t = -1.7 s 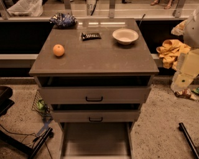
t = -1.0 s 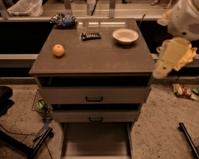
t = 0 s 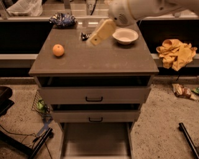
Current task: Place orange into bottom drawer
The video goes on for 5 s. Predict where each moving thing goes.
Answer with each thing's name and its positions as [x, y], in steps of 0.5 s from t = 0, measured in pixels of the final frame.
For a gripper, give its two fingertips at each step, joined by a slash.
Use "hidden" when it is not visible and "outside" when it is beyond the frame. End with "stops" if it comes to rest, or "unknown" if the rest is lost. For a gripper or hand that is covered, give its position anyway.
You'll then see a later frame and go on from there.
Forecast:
orange: [58, 50] [58, 50] [58, 50] [58, 50] [58, 50] [58, 50] [58, 50] [58, 50] [58, 50] [57, 48] [60, 44]
robot gripper: [89, 44]/[105, 2] [76, 42]/[95, 5] [69, 44]/[88, 9] [65, 48]/[83, 16] [61, 52]/[78, 24] [56, 58]/[72, 33] [52, 57]/[64, 39] [50, 55]/[58, 43] [50, 54]/[57, 44] [50, 52]/[57, 43] [52, 48]/[59, 38]

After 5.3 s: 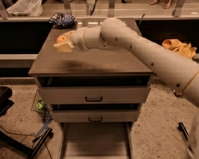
orange: [63, 41] [72, 61] [91, 86] [103, 104] [108, 116] [108, 123] [106, 126] [104, 136] [100, 144] [96, 147] [94, 147]
robot gripper: [54, 46]/[62, 35] [64, 65]/[71, 54] [83, 90]/[89, 79] [95, 109]/[99, 98] [100, 120]/[104, 110] [101, 127]/[105, 117] [100, 130]/[103, 120] [98, 139]/[101, 130] [95, 148]/[98, 139] [91, 151]/[93, 142] [89, 151]/[91, 143]

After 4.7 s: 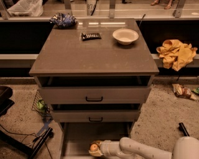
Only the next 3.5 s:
robot gripper: [89, 152]/[92, 143] [88, 151]/[91, 142] [88, 150]/[90, 141] stops

